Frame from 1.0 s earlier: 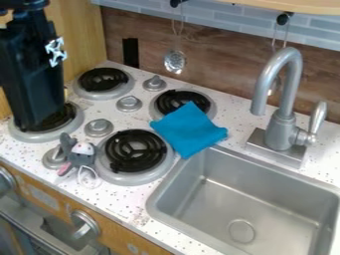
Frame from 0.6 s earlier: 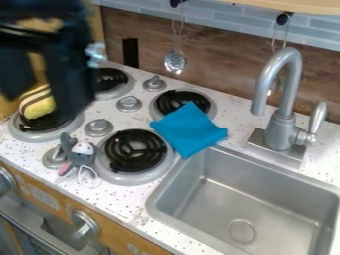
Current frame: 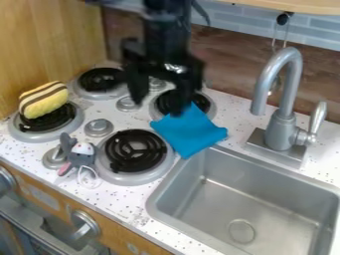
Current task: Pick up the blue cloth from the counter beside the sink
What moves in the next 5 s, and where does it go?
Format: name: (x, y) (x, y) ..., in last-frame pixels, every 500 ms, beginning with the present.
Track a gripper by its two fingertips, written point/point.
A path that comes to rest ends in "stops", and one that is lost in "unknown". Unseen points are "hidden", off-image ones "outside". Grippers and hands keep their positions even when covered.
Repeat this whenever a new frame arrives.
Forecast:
black robot gripper: (138, 104)/(178, 116) (180, 106)/(212, 118) (184, 103)/(215, 115) (188, 95)/(219, 107) (184, 85)/(211, 100) (160, 87)/(188, 101) (146, 110)/(170, 121) (155, 120)/(175, 134) (160, 123)/(179, 137) (163, 128)/(181, 141) (160, 127)/(179, 140)

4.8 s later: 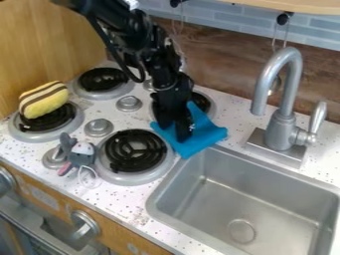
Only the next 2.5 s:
blue cloth: (189, 129) (188, 129) (187, 128) (187, 127) (183, 125) (175, 120)
black robot gripper: (164, 129)/(181, 142) (156, 123)/(175, 136) (138, 121)/(159, 132) (136, 120)/(158, 131) (132, 118)/(154, 129) (125, 115)/(147, 125)

